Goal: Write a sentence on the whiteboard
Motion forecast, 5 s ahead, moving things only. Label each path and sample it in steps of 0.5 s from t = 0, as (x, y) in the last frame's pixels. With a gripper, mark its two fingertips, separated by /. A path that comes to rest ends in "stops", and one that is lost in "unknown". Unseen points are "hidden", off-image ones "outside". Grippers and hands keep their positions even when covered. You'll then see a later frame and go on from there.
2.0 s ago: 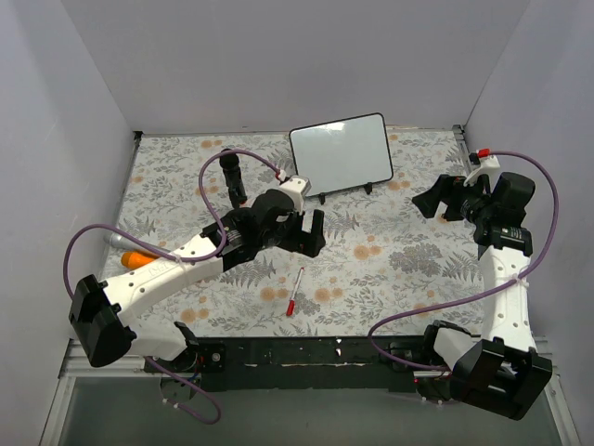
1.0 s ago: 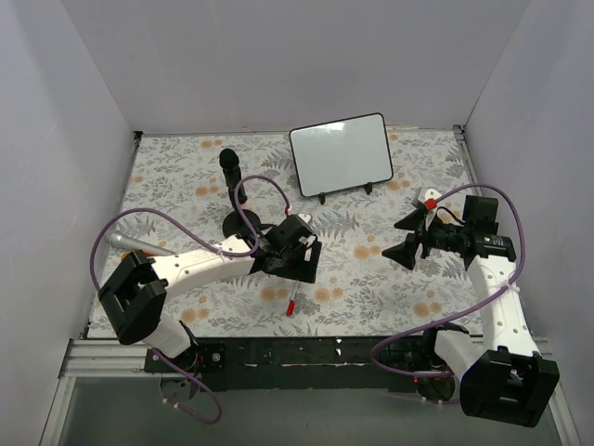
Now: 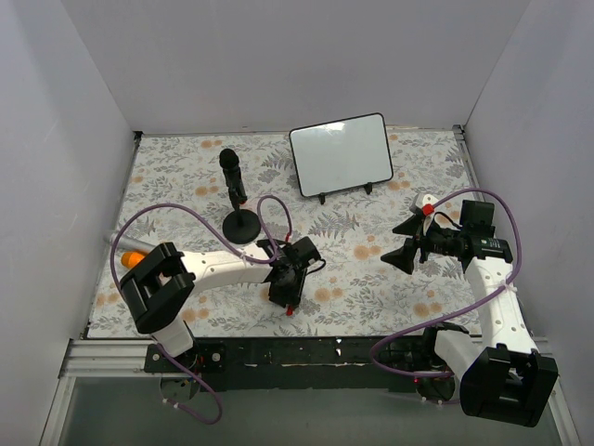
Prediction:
white marker pen: hidden hidden hidden (332, 263) (343, 260) (347, 260) (347, 257) stops
red marker cap: (291, 308) (290, 307) (295, 303) hidden (334, 277) hidden hidden (334, 266) stops
robot's left gripper: (285, 306)/(293, 307) (286, 309)/(290, 310) (297, 298)/(301, 300) (319, 282)/(323, 285) (330, 284)/(333, 287) (332, 283)/(336, 285) (312, 272)/(336, 292) (319, 267)/(334, 289) (336, 267)/(340, 274) (335, 273)/(337, 276) (334, 274)/(336, 277)
robot's right gripper: (381, 255)/(392, 230) (380, 257)/(390, 231) (376, 261)/(383, 237) (359, 265)/(362, 248) (347, 262)/(349, 252) (343, 259)/(343, 255) (343, 248)/(343, 247) (346, 241)/(346, 240) (345, 240)/(345, 239) (347, 249)/(345, 240) (341, 261)/(338, 251)

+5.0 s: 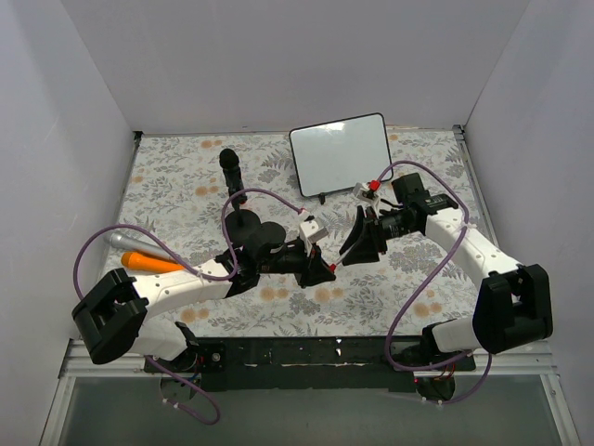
white marker pen: (346, 254) (348, 252) (351, 239) (358, 226) (359, 232) (361, 233) (369, 235) (376, 240) (378, 242) stops
red marker cap: (331, 269) (333, 267) (324, 267) (298, 268) (265, 257) hidden hidden (264, 257) stops
robot's left gripper: (334, 274)/(336, 277) (336, 271)/(338, 274) (329, 269)/(331, 272) (301, 270)/(304, 272) (259, 262)/(262, 262) (237, 266)/(258, 258) (252, 256)/(281, 254) (280, 234)/(305, 236) (296, 215)/(322, 216) (302, 184)/(326, 181) (282, 168)/(304, 165)
robot's right gripper: (341, 261)/(338, 252) (339, 254)/(337, 252) (342, 239)/(342, 237) (355, 220)/(355, 219) (357, 225)/(357, 224) (356, 226)/(356, 225) (363, 230)/(364, 228) (371, 236)/(372, 234) (374, 236)/(374, 234) stops

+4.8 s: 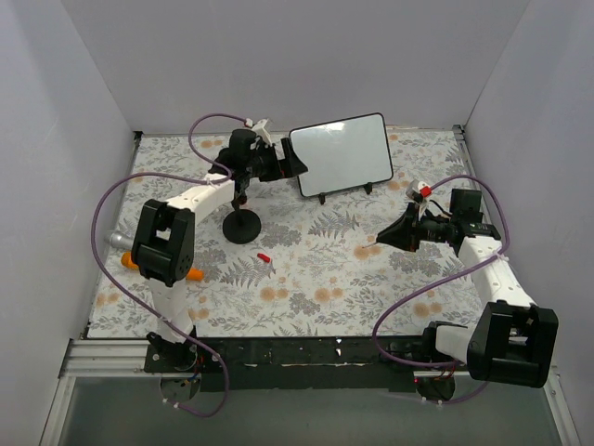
black microphone with orange end: (233, 177) (209, 160) (195, 150) stops
black round-base microphone stand: (240, 211) (245, 204) (248, 200) (248, 200) (248, 200) (248, 200) (248, 200) (245, 198) (211, 192) (176, 188) (163, 186)
robot's left gripper: (284, 173)/(307, 169) (287, 167)/(308, 164) (287, 167)/(308, 165) (289, 161)/(311, 161) (281, 150)/(304, 153) (246, 208)/(267, 205) (245, 204)/(261, 202) (241, 199)/(250, 198) (210, 193)/(216, 192) (163, 185)/(169, 182) (153, 181)/(179, 168)

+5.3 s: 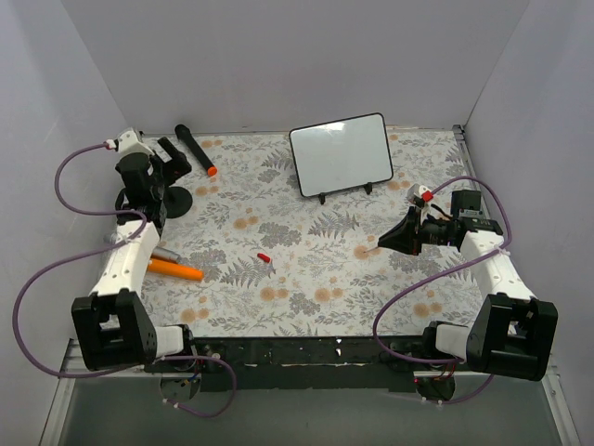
white marker pen: (383, 244) (385, 243) (387, 243) (387, 243) (387, 243) (387, 243) (387, 243) (387, 243) (390, 236) (399, 214) (386, 213)
black-framed whiteboard: (341, 155) (341, 155) (341, 155) (341, 155) (341, 155) (341, 154) (341, 154) (340, 143) (341, 134) (350, 132) (353, 168)
robot's left gripper: (156, 170)/(184, 155) (272, 181)/(290, 177) (288, 176)/(301, 171) (298, 162)/(304, 158) (302, 157)/(306, 154) (306, 159)/(308, 157) (309, 157)/(310, 157) (309, 147)/(309, 146) (307, 135)/(307, 135) (311, 145)/(312, 145) (327, 205)/(328, 206)
robot's right gripper: (378, 240)/(379, 239) (380, 239)/(381, 237) (384, 238)/(384, 236) (383, 238)/(384, 237) (383, 238)/(384, 237) (383, 239)/(384, 237) (383, 239)/(384, 238) (383, 240)/(384, 238) (386, 229)/(387, 227) (394, 211)/(394, 209) (383, 210)/(384, 208)

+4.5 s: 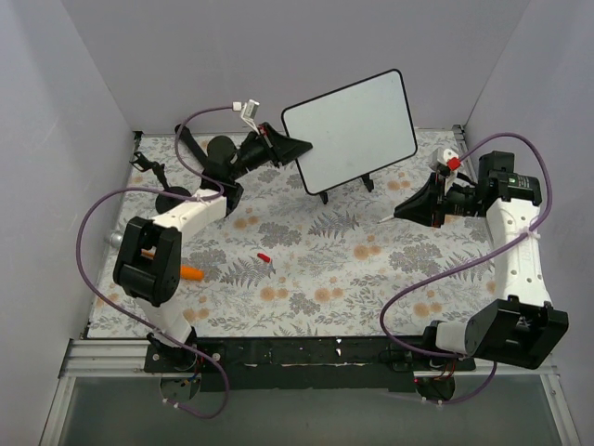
white marker pen: (399, 214) (386, 213) (373, 212) (362, 212) (362, 224) (355, 220) (347, 216) (347, 214) (349, 213) (347, 218) (347, 219)
black-framed whiteboard: (350, 132) (353, 167) (357, 203) (359, 235) (354, 245) (357, 241) (359, 235) (362, 236) (364, 242) (368, 247) (371, 247)
robot's left gripper: (311, 144)/(312, 144) (327, 204)/(328, 205) (330, 233)/(331, 233) (327, 239)/(328, 240) (323, 249)/(324, 249) (326, 244)/(327, 244) (328, 239)/(328, 239) (329, 240)/(330, 240) (331, 243)/(332, 243) (334, 248)/(335, 248) (337, 248)/(338, 248)
robot's right gripper: (394, 211)/(394, 209) (384, 210)/(384, 208) (355, 208)/(355, 206) (354, 209)/(354, 206) (354, 222)/(355, 219) (347, 216)/(348, 214) (338, 213)/(338, 211) (339, 211)/(339, 209) (341, 210)/(342, 208) (338, 216)/(338, 214) (339, 215)/(339, 213)

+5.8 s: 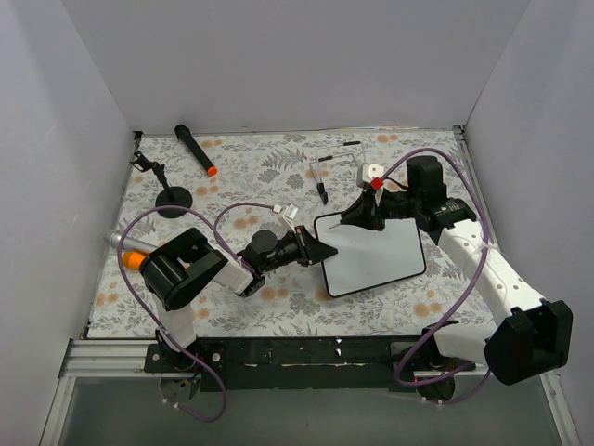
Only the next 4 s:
white marker pen: (349, 221) (348, 221) (353, 222) (353, 220) (353, 218) (353, 224) (354, 233) (354, 227) (354, 222)
robot's right gripper: (340, 218)/(340, 216) (339, 219)/(339, 217) (348, 218)/(349, 215) (346, 214)/(347, 212) (345, 214)/(346, 212) (345, 219)/(346, 217) (347, 232)/(347, 230) (346, 219)/(347, 217) (347, 218)/(347, 216)

